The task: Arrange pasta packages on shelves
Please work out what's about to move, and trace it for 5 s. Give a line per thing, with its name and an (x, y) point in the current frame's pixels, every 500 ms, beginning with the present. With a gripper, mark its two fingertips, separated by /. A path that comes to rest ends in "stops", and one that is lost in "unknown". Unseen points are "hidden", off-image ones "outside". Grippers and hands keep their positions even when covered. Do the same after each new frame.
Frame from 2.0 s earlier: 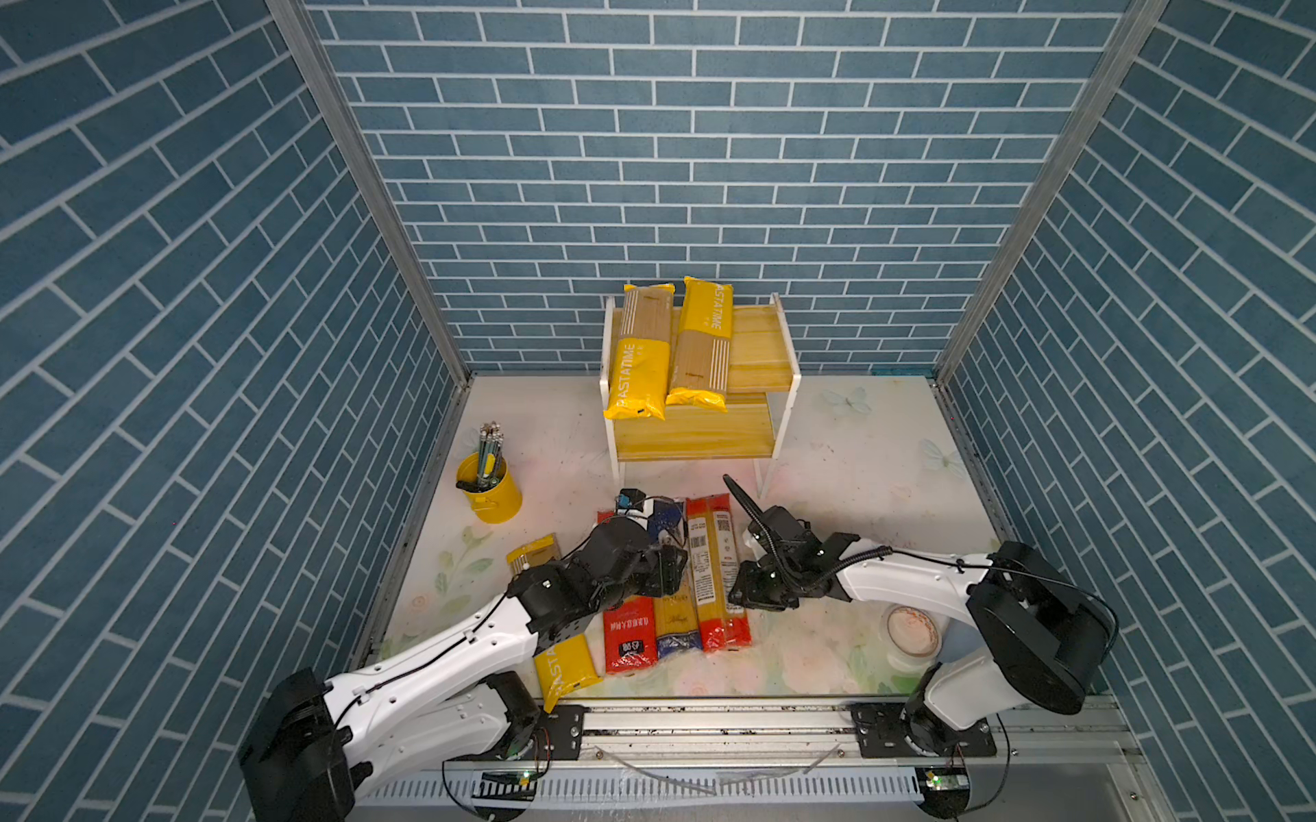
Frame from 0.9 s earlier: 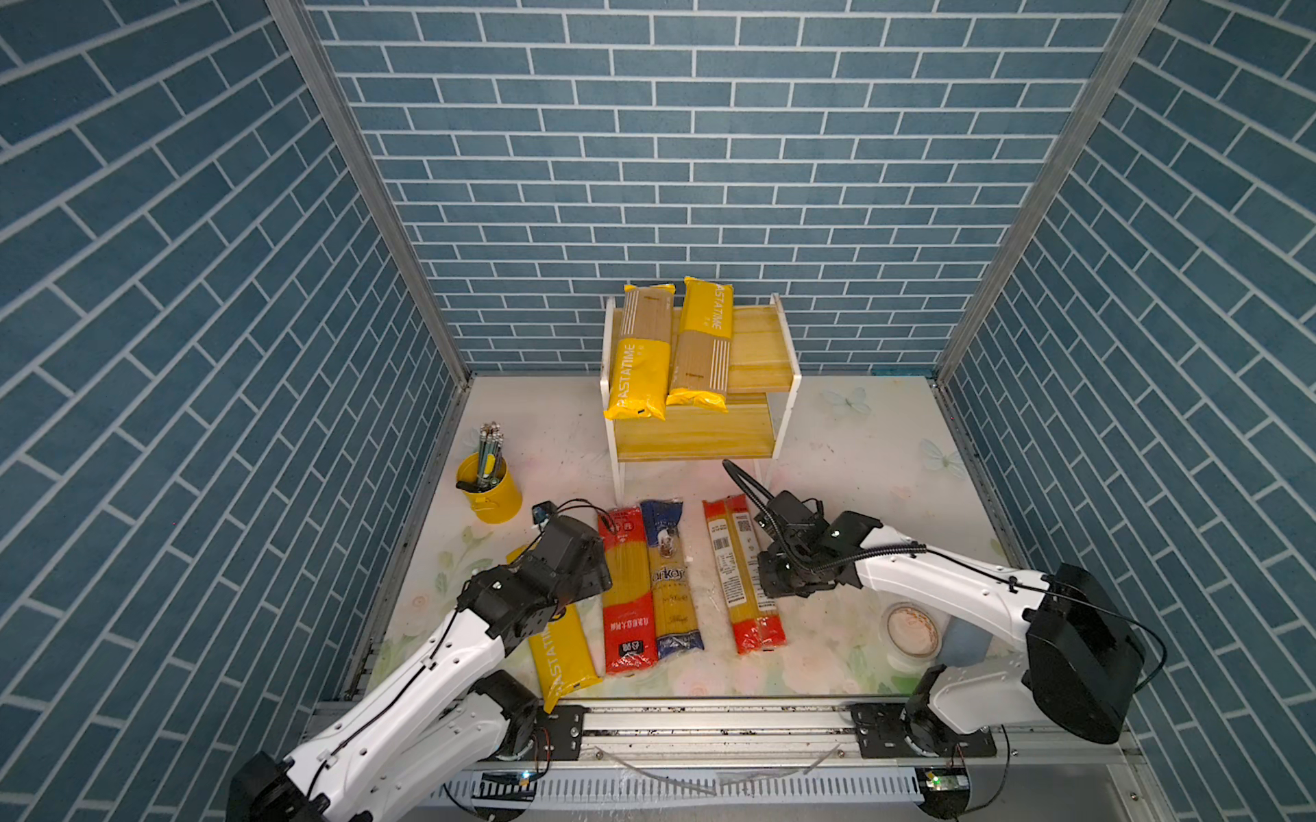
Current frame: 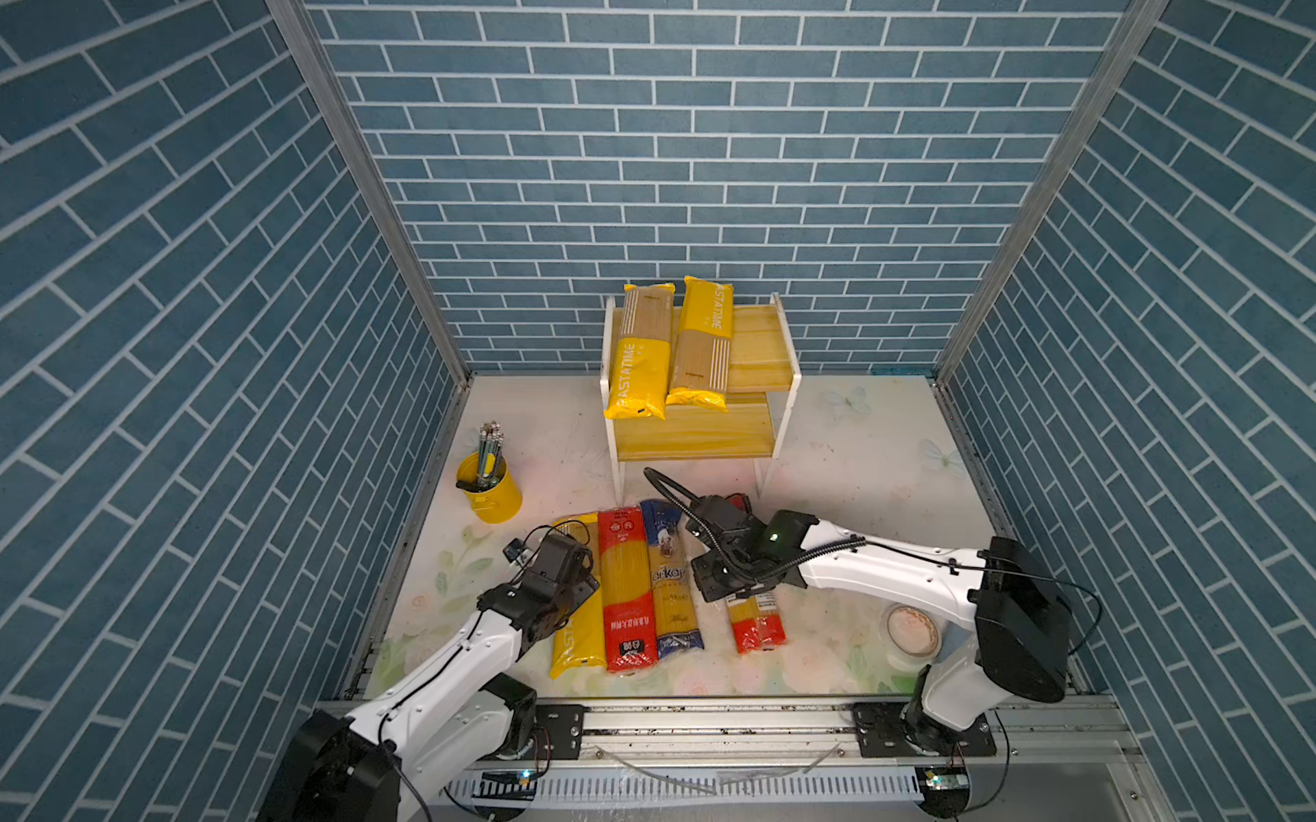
yellow pasta bag: (576, 594) (589, 591) (592, 590) (594, 590) (600, 588) (614, 589) (642, 585) (687, 564) (714, 515) (753, 397) (760, 355)
red spaghetti pack: (627, 590) (639, 585) (666, 576) (677, 573) stops
blue spaghetti pack: (670, 577) (683, 574) (709, 566) (719, 563) stops
robot's left gripper: (558, 607)/(587, 579) (563, 604)/(596, 580) (556, 611)/(589, 587) (566, 610)/(590, 592) (585, 605)/(603, 589) (578, 610)/(601, 590) (550, 581)/(580, 558) (564, 550)/(594, 531) (574, 531)/(602, 514) (633, 510)/(670, 514) (660, 483)/(699, 496)
robot's right gripper: (697, 584)/(710, 578) (624, 590)/(632, 585) (648, 578)/(655, 576) (627, 581)/(644, 578) (611, 579)/(627, 579) (605, 575)/(609, 575) (644, 575)/(646, 574) (696, 564)/(698, 562) (731, 505)/(733, 503) (760, 403)/(762, 403) (813, 299)/(814, 301)

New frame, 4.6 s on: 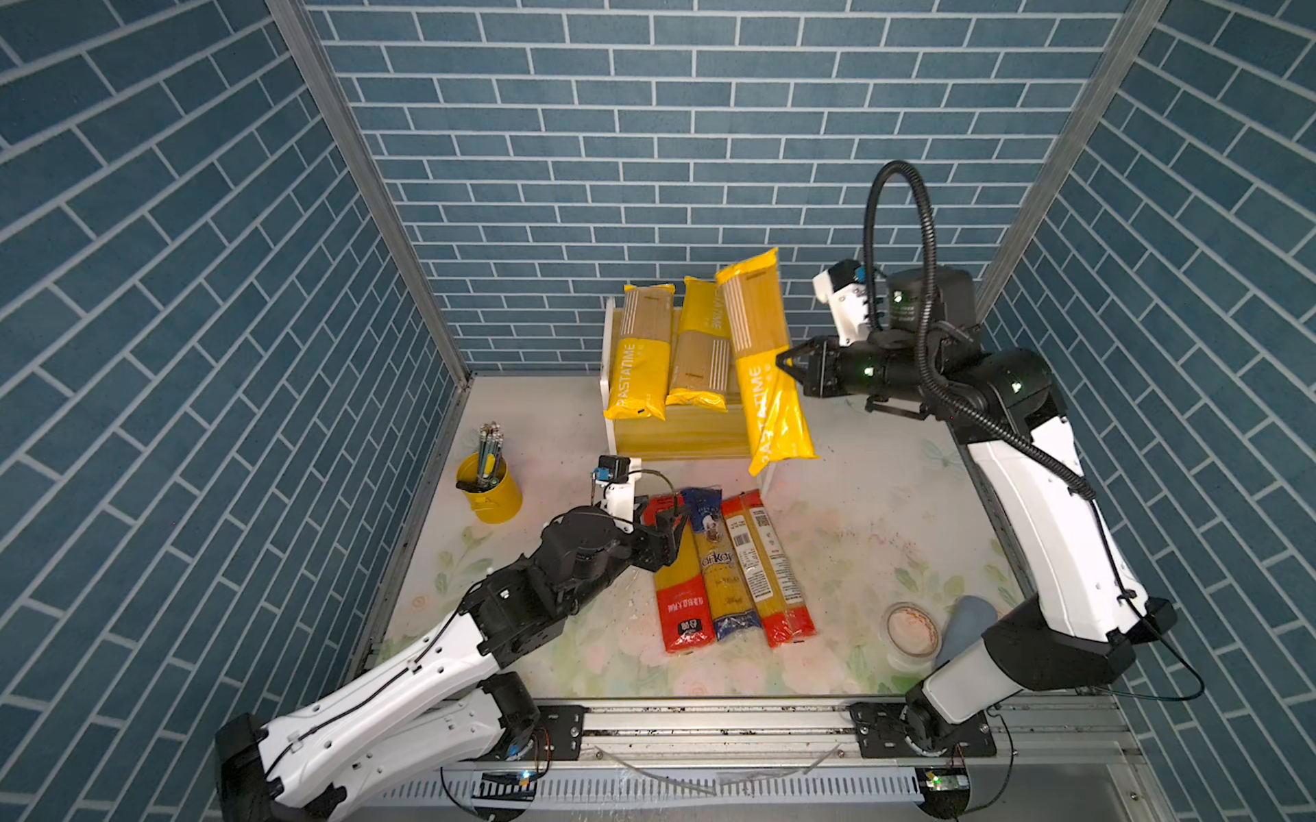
robot's left gripper: (650, 498)/(688, 508) (658, 481)/(697, 494) (660, 484)/(699, 496) (663, 486)/(702, 498) (668, 488)/(706, 499) (665, 489)/(704, 499) (681, 508)/(719, 518) (679, 527)/(718, 532) (656, 572)/(696, 574) (619, 590)/(657, 584) (612, 591)/(650, 583)
robot's right gripper: (780, 359)/(782, 358) (795, 314)/(797, 315) (768, 325)/(770, 327) (757, 330)/(761, 334) (764, 323)/(774, 329) (785, 341)/(795, 346) (820, 426)/(829, 428) (791, 534)/(798, 536) (780, 586)/(792, 586) (728, 587)/(739, 584) (691, 592)/(705, 587)

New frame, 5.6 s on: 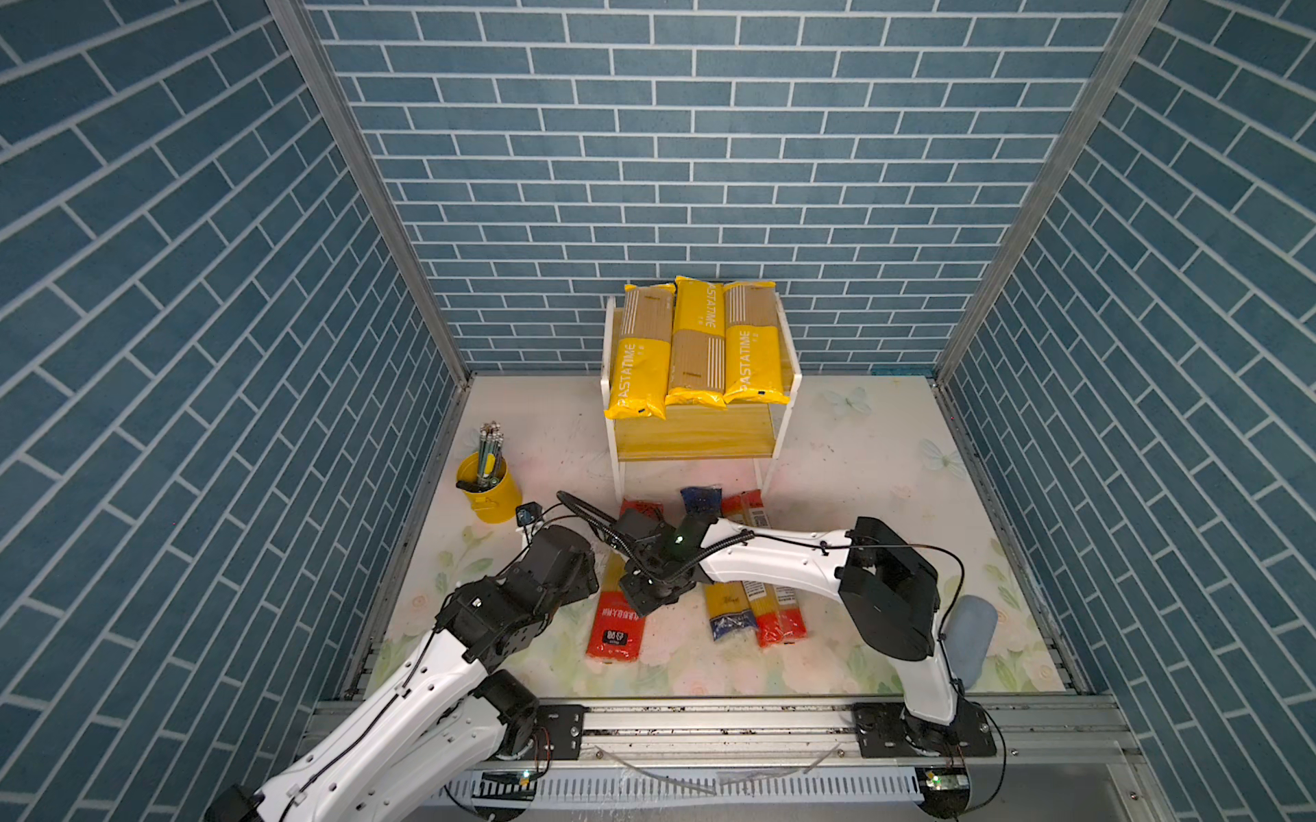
red spaghetti pack: (627, 580) (628, 580) (630, 580) (645, 574) (665, 570) (664, 570) (652, 570) (633, 575) (623, 572) (621, 578) (631, 580)
robot's left gripper: (543, 572)/(586, 559) (588, 604)/(627, 597) (588, 623)/(624, 612) (625, 623)/(662, 622) (688, 612)/(725, 622) (704, 640)/(738, 656) (619, 628)/(657, 632) (581, 616)/(618, 607) (602, 628)/(639, 620) (572, 613)/(608, 597) (584, 596)/(618, 582)
robot's right gripper: (632, 602)/(645, 593) (656, 547)/(657, 546) (604, 542)/(605, 541) (627, 535)/(628, 534) (634, 532)/(635, 532) (639, 533)/(640, 533) (642, 539)/(642, 538) (648, 544)/(649, 544) (654, 527)/(654, 527) (671, 565)/(671, 565) (678, 589)/(686, 586)

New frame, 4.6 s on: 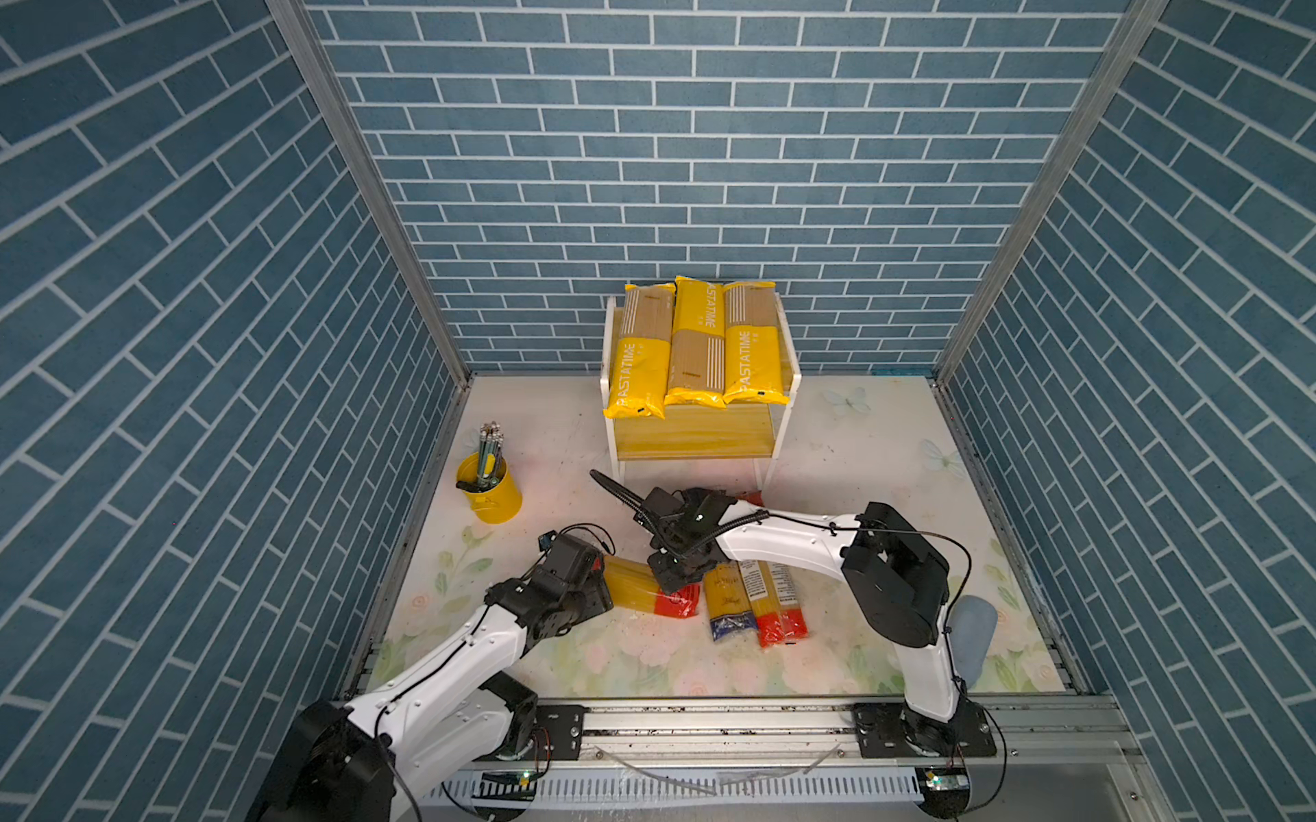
red spaghetti pack: (621, 580) (633, 580) (630, 581) (629, 582) (631, 582) (635, 584) (666, 577) (689, 528) (666, 477) (668, 456) (668, 440)
robot's left gripper: (569, 607)/(605, 592) (586, 599)/(619, 585) (601, 613)/(631, 599) (614, 602)/(633, 594) (615, 602)/(632, 594) (597, 594)/(626, 584) (566, 575)/(602, 565) (567, 563)/(602, 553) (595, 558)/(626, 537) (631, 520)/(651, 499) (656, 499)/(664, 490)
robot's right gripper: (669, 578)/(669, 578) (674, 583)/(688, 581) (660, 588)/(681, 587) (644, 589)/(654, 590) (632, 583)/(647, 587) (639, 583)/(642, 584) (672, 576)/(674, 577) (693, 530)/(695, 531) (671, 485)/(673, 486) (672, 464)/(674, 466) (671, 458)/(672, 460)

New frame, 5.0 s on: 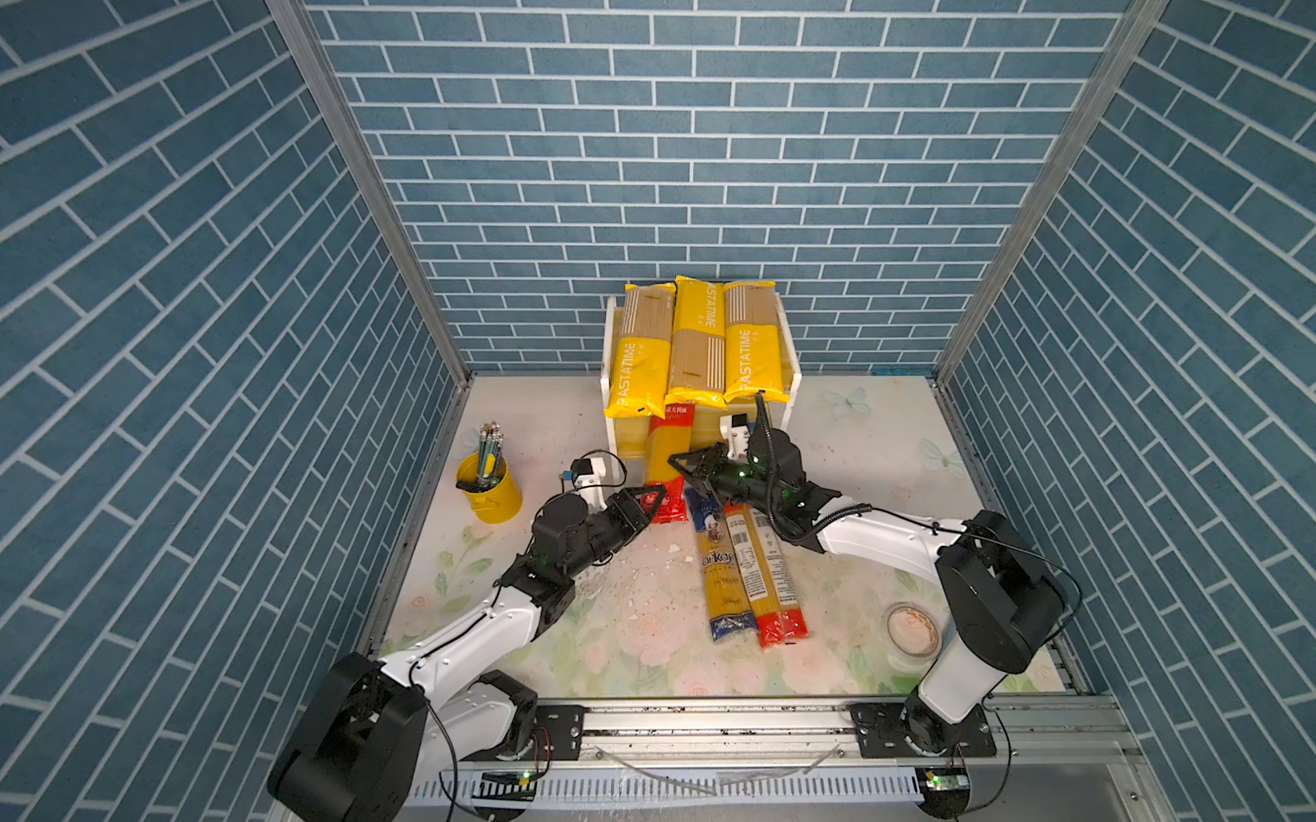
red spaghetti pack: (668, 440) (659, 432) (662, 418) stops
robot's left gripper: (656, 499)/(664, 490) (652, 489)/(656, 485) (653, 469)/(658, 465) (646, 456)/(655, 451) (634, 459)/(657, 446) (620, 489)/(646, 477) (604, 586)/(635, 577) (678, 588)/(712, 591) (690, 580)/(724, 583) (668, 593)/(704, 593) (706, 589)/(742, 591)
robot's right gripper: (671, 458)/(672, 460) (674, 453)/(678, 460) (689, 484)/(694, 489) (710, 509)/(716, 513) (730, 526)/(738, 529) (777, 560)/(792, 563) (781, 567)/(801, 574) (772, 567)/(774, 567) (781, 575)/(783, 575) (734, 568)/(745, 568) (773, 590)/(783, 593)

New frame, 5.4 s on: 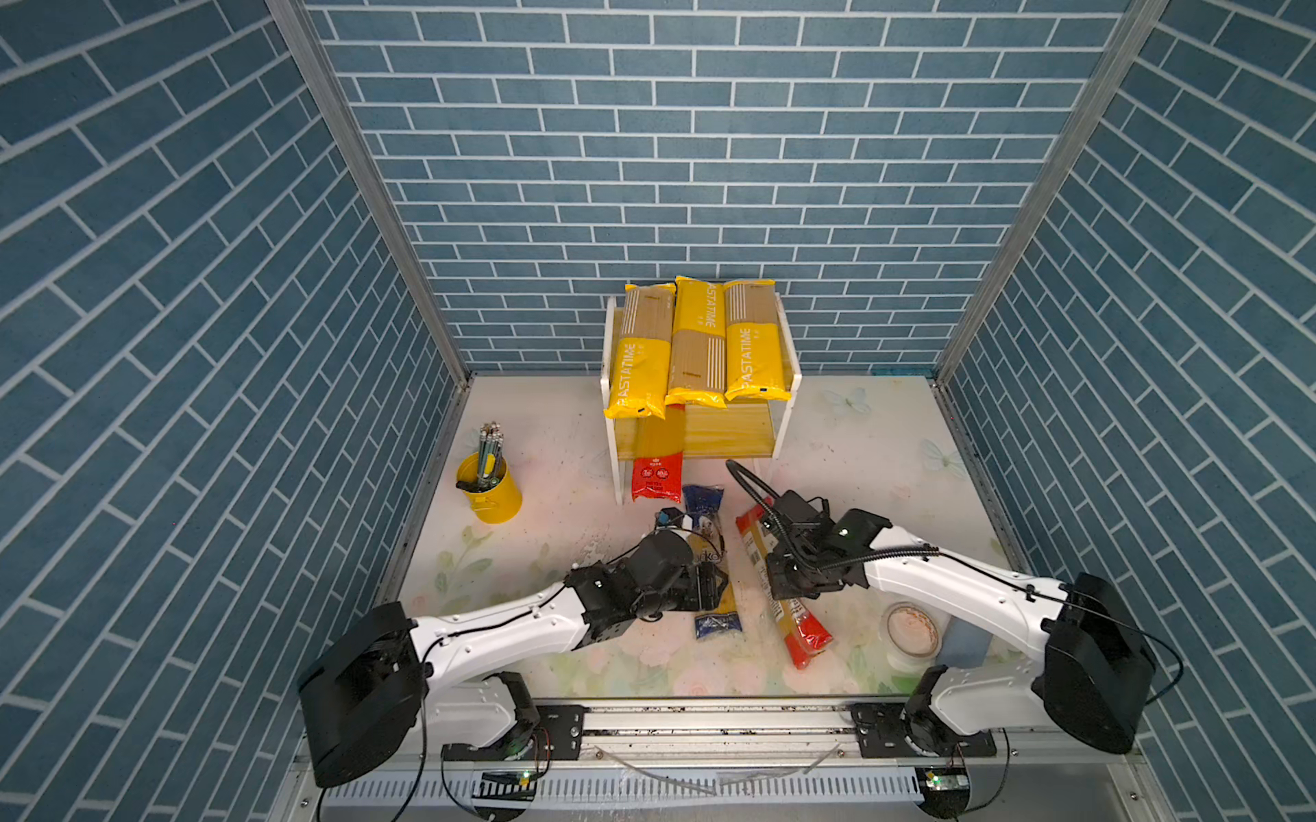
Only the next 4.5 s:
red spaghetti pack with white labels: (781, 586) (734, 582) (747, 585) (747, 582) (733, 584) (738, 582) (745, 572) (742, 547) (743, 511) (739, 492)
robot's left gripper: (690, 579)/(726, 579) (634, 597)/(669, 591) (654, 598)/(689, 593) (716, 589)/(758, 592) (721, 594)/(745, 595) (728, 596)/(736, 596) (740, 586)/(746, 586) (734, 556)/(740, 556) (735, 523)/(740, 522) (708, 478)/(722, 473)
robot's right gripper: (781, 583)/(782, 583) (697, 609)/(708, 602) (738, 572)/(752, 570) (772, 596)/(782, 597) (742, 598)/(750, 600) (765, 581)/(773, 585) (771, 576)/(780, 582) (756, 562)/(764, 571) (740, 545)/(746, 551) (742, 517)/(749, 522)

